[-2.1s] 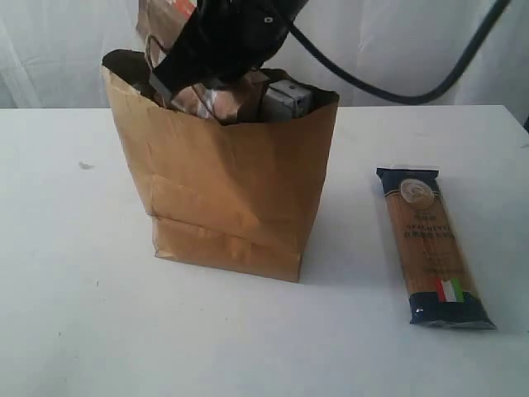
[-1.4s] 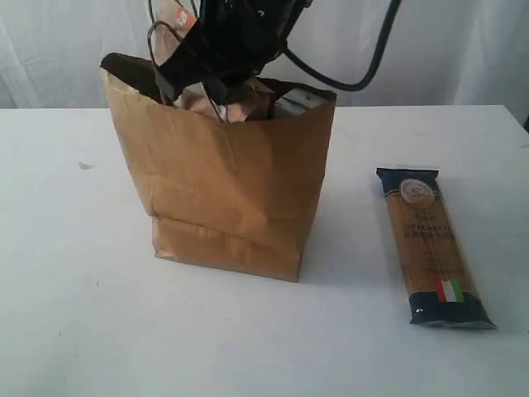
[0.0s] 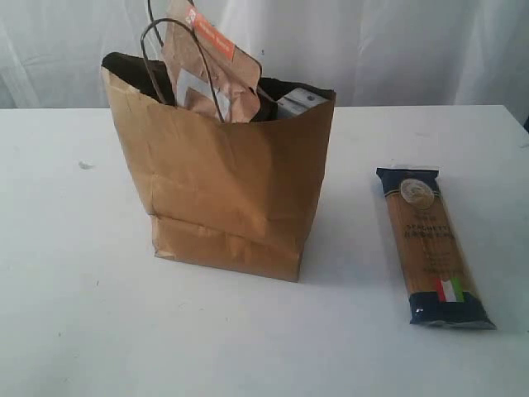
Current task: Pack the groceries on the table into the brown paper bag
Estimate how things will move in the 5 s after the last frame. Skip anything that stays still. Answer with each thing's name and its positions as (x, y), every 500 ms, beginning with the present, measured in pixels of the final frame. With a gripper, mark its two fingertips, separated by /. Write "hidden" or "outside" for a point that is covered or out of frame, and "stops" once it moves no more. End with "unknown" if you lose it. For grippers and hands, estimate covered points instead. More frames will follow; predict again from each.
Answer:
robot's right gripper: outside outside (356, 58)/(389, 20) (294, 73)/(317, 42) (271, 82)/(291, 59) (272, 88)/(286, 72) (276, 64)/(276, 64) (303, 9)/(303, 8) (433, 78)/(484, 67) (420, 153)/(482, 151) (398, 180)/(451, 175)

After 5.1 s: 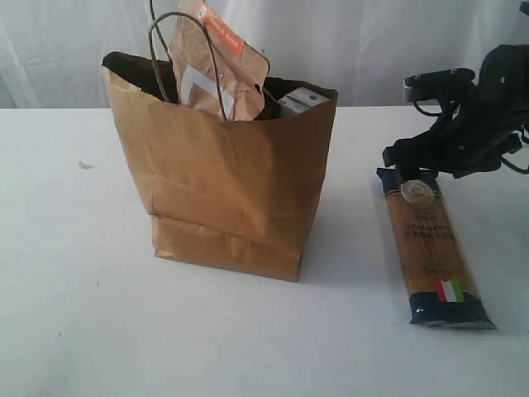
spaghetti packet: (431, 246) (431, 246) (431, 246) (435, 249) (438, 252) (444, 252) (449, 251) (455, 247) (427, 210) (405, 147) (396, 82)
robot's right gripper: (398, 179)/(450, 173) (389, 170)/(448, 168) (383, 182)/(438, 178) (385, 198)/(440, 191) (399, 208)/(431, 202) (399, 205)/(430, 200) (404, 184)/(431, 180) (409, 180)/(437, 176) (402, 130)/(430, 124) (383, 75)/(415, 67) outside

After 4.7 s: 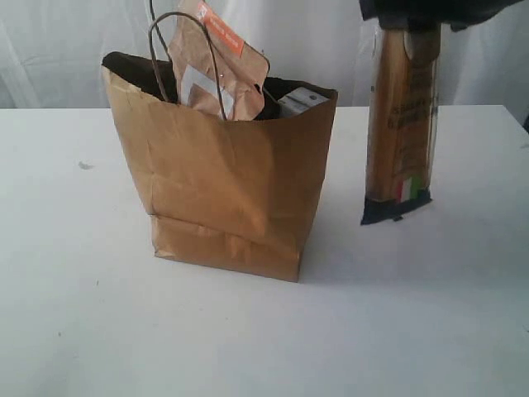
brown pouch with orange label: (218, 87) (218, 87) (218, 87) (211, 91) (187, 103) (180, 115) (174, 127) (167, 139) stops
spaghetti packet: (403, 114) (392, 61) (382, 8) (288, 7) (249, 7) (251, 9) (254, 10) (256, 12) (253, 8) (208, 7) (185, 11)
brown paper bag: (223, 170) (223, 170) (223, 170) (222, 170) (219, 173) (218, 175) stops
small white carton: (299, 117) (299, 117) (299, 117) (296, 118) (287, 122) (276, 129) (265, 135) (255, 141) stops
robot's right gripper: (381, 17)/(417, 8) outside outside outside outside outside outside outside outside outside outside

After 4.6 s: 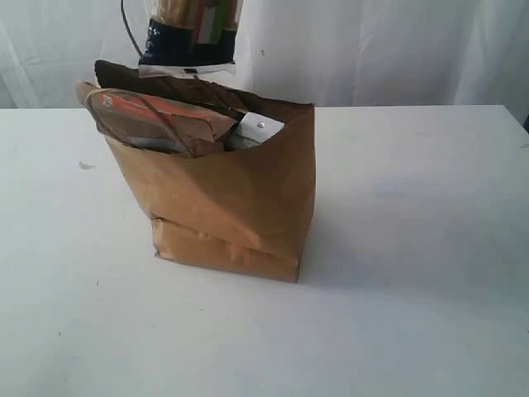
brown pouch with orange label: (166, 141) (166, 141) (162, 145) (174, 121) (186, 98) (186, 98) (185, 98) (179, 93) (168, 86) stops
spaghetti packet: (197, 7) (182, 12) (212, 21) (241, 45) (271, 70) (271, 77) (271, 83) hidden hidden hidden hidden
small white carton: (254, 142) (254, 142) (250, 145) (259, 133) (268, 121) (266, 126) (264, 132) (257, 127) (246, 116) stops
robot's right gripper: outside outside outside outside outside outside outside (233, 41)/(275, 33) (241, 59)/(278, 50) (243, 64)/(280, 56) (256, 23)/(296, 14)

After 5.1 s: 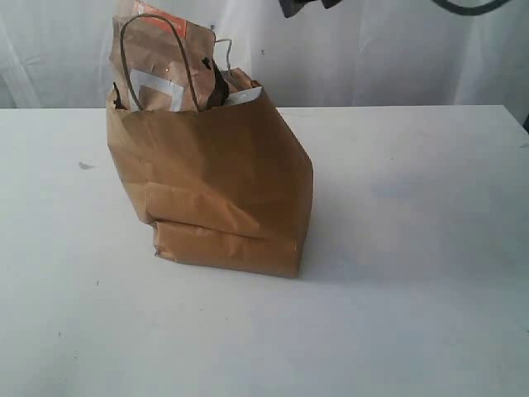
robot's right gripper: (283, 9)/outside (419, 25)/(420, 25) (479, 132)/(479, 132) (466, 183)/(466, 183) (484, 213)/(484, 213) outside outside stops

